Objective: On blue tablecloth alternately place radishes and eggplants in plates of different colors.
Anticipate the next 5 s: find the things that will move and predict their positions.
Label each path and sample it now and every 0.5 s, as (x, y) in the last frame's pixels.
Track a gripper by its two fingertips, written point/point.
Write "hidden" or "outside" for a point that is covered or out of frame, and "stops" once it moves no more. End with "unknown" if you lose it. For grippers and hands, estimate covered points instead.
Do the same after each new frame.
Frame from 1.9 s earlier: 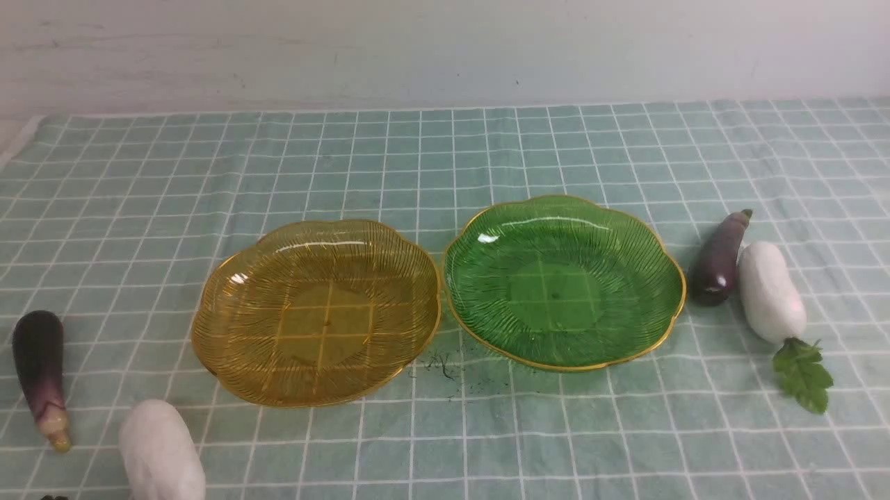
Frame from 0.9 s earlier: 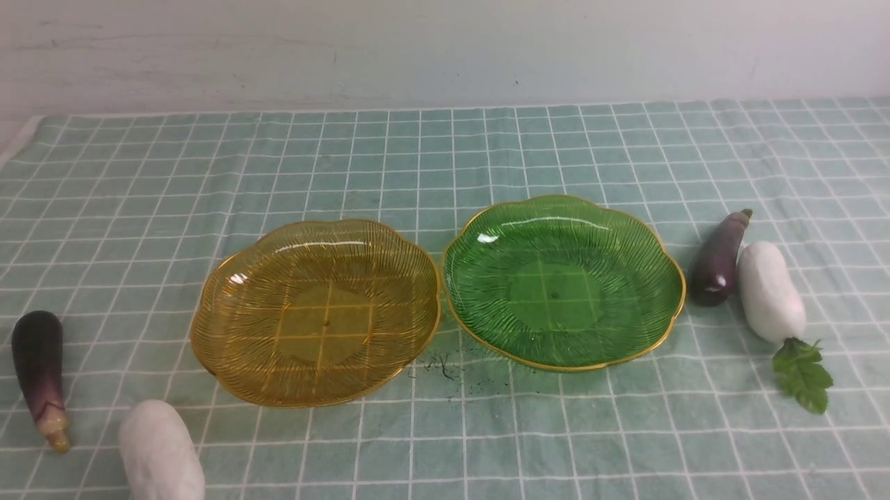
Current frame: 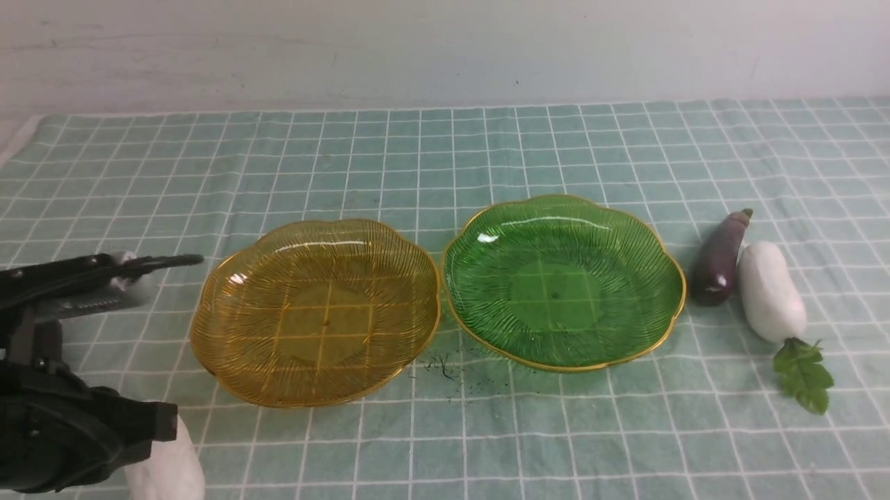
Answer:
white radish with green leaves: (164, 464) (164, 464) (164, 464) (157, 433) (242, 285) (297, 323) (303, 307) stops
white radish with green leaves: (779, 311) (779, 311) (779, 311) (779, 311) (779, 311) (788, 305) (759, 272) (465, 242) (381, 285) (376, 296) (371, 306)
dark eggplant with pale stem: (40, 374) hidden hidden hidden (40, 374) (40, 374) (40, 374) (40, 374) (46, 365) (76, 323) (106, 281)
robot's left gripper: (135, 440)/(135, 440) (118, 461)/(140, 458) (117, 465)/(202, 449) (104, 425)/(170, 416) (232, 263)/(283, 262) (258, 273)/(321, 272) (90, 217)/(91, 217) outside outside outside/(10, 354) (7, 412)/(53, 392)
robot's right gripper: outside outside outside outside (827, 272)/(855, 273) (759, 303)/(825, 300) (778, 227)/(832, 232) (424, 238)/(465, 242) (350, 262)/(402, 268) (438, 148)/(491, 140) (547, 34)/(607, 15)

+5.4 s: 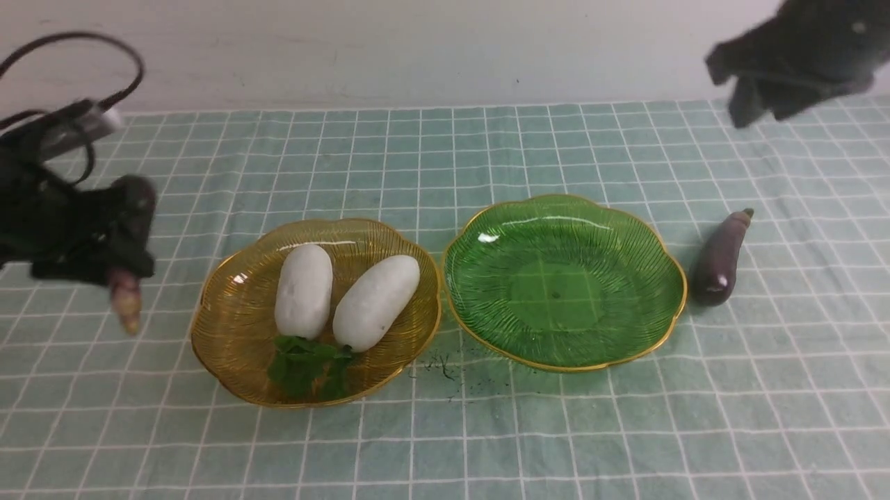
dark eggplant with pale stem: (129, 247) (496, 214) (527, 247) (558, 280) (578, 288) stops
purple eggplant with green stem: (719, 260) (719, 260) (739, 239) (759, 218) (620, 238) (518, 273) (517, 285) (530, 289) stops
robot's left gripper: (124, 276)/(152, 268) (482, 249)/(508, 253) (503, 292)/(551, 302) (429, 223)/(430, 224) (358, 176)/(358, 176) (243, 304)/(243, 304) (179, 324)/(179, 324) (196, 317)/(196, 317) (177, 301)/(177, 301) (70, 426)/(70, 426) (61, 434)/(61, 434)
robot's right gripper: (756, 118)/(791, 112) (784, 195)/(823, 207) (701, 250)/(746, 271) (743, 218)/(776, 230) (582, 232)/(614, 238) (513, 225)/(572, 235) (703, 58)/(709, 57) outside outside outside outside

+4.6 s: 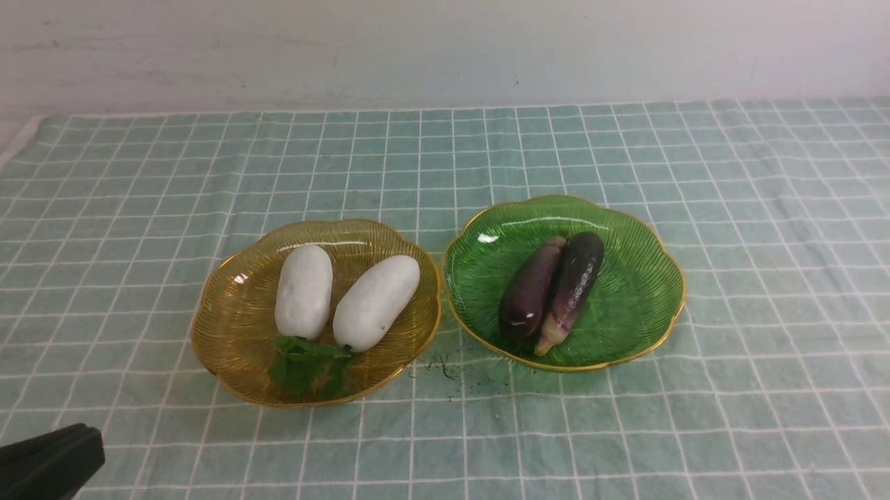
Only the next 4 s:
robot's left gripper: (76, 447)/(76, 447) (44, 429)/(44, 429) outside stops

